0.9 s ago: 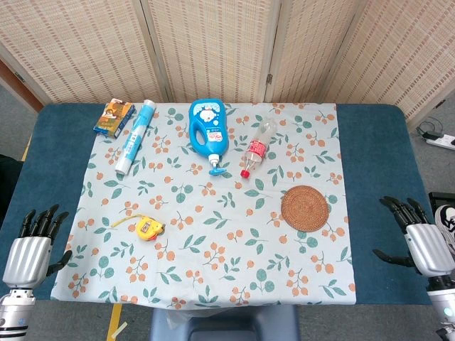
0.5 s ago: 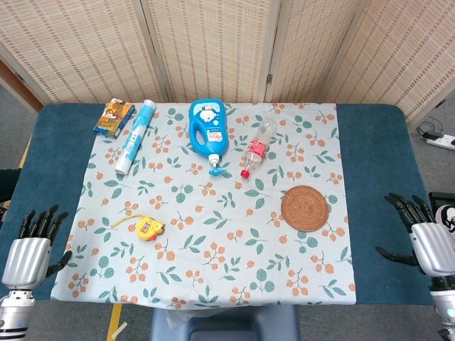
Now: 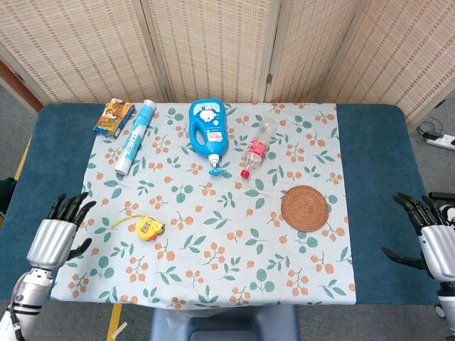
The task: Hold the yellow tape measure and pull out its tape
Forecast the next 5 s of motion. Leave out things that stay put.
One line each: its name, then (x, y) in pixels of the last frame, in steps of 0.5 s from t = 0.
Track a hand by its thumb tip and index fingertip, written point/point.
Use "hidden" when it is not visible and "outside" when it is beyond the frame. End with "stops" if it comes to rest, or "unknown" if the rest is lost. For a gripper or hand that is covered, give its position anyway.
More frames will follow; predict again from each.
yellow tape measure: (149, 228) (149, 228) (149, 228) (149, 228) (149, 229) (152, 227) (181, 226) (209, 225) (228, 227) (231, 228) (232, 229)
left robot hand: (90, 239)/(95, 202) (122, 242)/(140, 207) (133, 242)/(155, 211) (139, 240)/(159, 213) (141, 239)/(156, 218) (146, 238)/(157, 215) (176, 238)/(187, 213) (203, 238)/(215, 213) (221, 239)/(233, 213) (225, 240)/(238, 214) (226, 241)/(239, 215)
right robot hand: (382, 248)/(393, 197) (382, 251)/(394, 199) (384, 251)/(395, 200) (384, 251)/(396, 200) (383, 250)/(395, 199) (376, 250)/(385, 199) (321, 243)/(319, 204) (278, 236)/(270, 207) (257, 230)/(250, 209) (251, 228)/(246, 213) (250, 230)/(246, 218)

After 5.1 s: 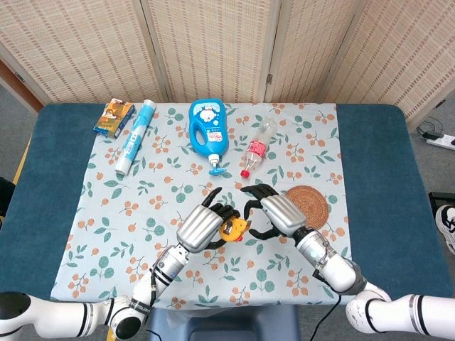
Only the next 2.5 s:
yellow tape measure: (232, 229) (232, 229) (232, 229) (212, 221) (187, 213) (171, 208)
left robot hand: (226, 241)/(239, 215) (226, 242)/(239, 216) (225, 242)/(237, 216) (205, 233)/(217, 209) (182, 225)/(192, 201) (166, 220)/(176, 196)
right robot hand: (250, 230)/(246, 219) (251, 229)/(254, 224) (252, 229)/(256, 224) (264, 226)/(267, 221) (289, 224)/(293, 219) (315, 224)/(320, 220)

